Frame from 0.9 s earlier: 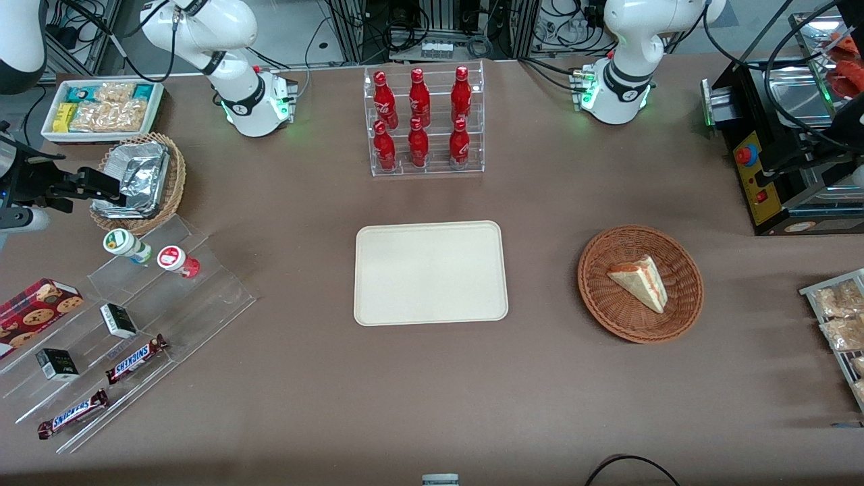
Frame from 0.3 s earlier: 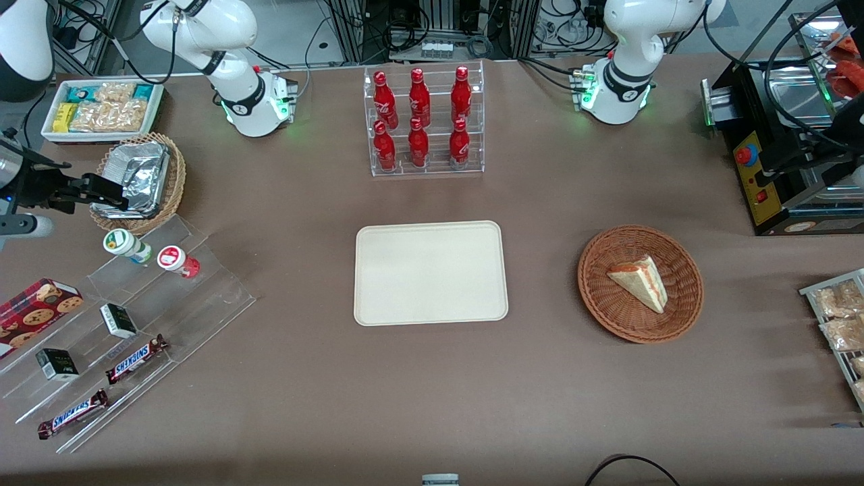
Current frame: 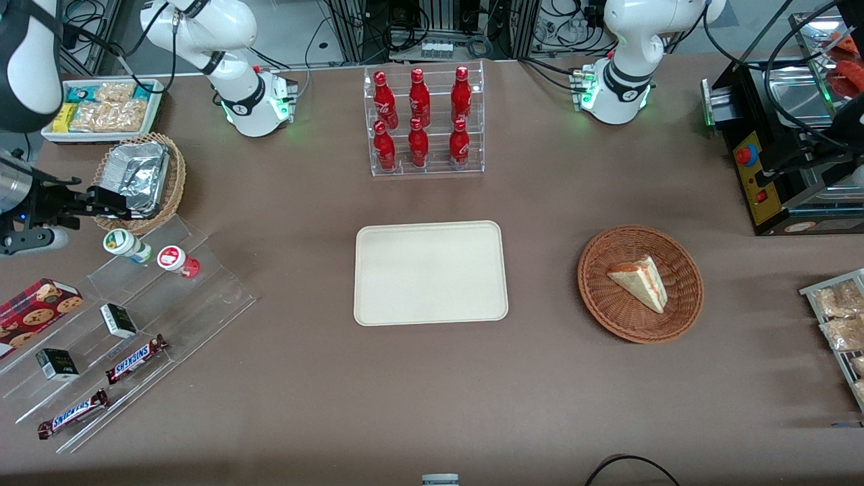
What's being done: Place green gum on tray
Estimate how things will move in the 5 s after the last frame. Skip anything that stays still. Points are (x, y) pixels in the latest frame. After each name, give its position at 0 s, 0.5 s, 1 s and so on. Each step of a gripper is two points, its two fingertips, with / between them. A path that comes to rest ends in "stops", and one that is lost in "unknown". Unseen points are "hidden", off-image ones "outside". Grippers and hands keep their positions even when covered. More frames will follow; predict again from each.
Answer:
green gum bottle: (127, 246) (127, 246) (127, 246) (127, 246) (128, 246) (130, 246) (166, 246) (285, 246) hidden hidden hidden
gripper: (83, 224)/(130, 216) (81, 247)/(124, 228) (90, 249)/(130, 228) (97, 251)/(137, 231) (112, 251)/(136, 239) (102, 249)/(126, 236) (140, 253)/(166, 238) (266, 246)/(292, 237) (366, 253)/(391, 250) (411, 262)/(433, 262) (418, 257)/(441, 257)

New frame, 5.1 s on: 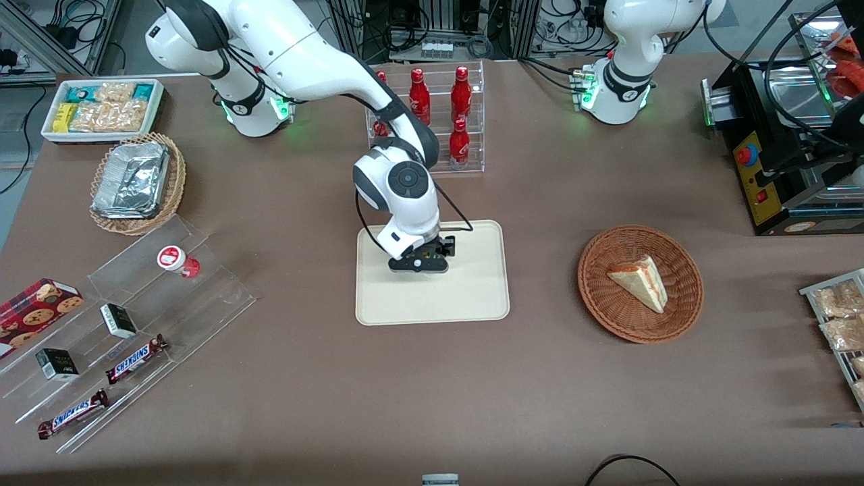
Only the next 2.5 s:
gripper: (415, 258)/(443, 258) (389, 264)/(426, 264) (293, 249)/(336, 248) (188, 209)/(233, 212) (102, 208)/(147, 209) (81, 201)/(127, 201)

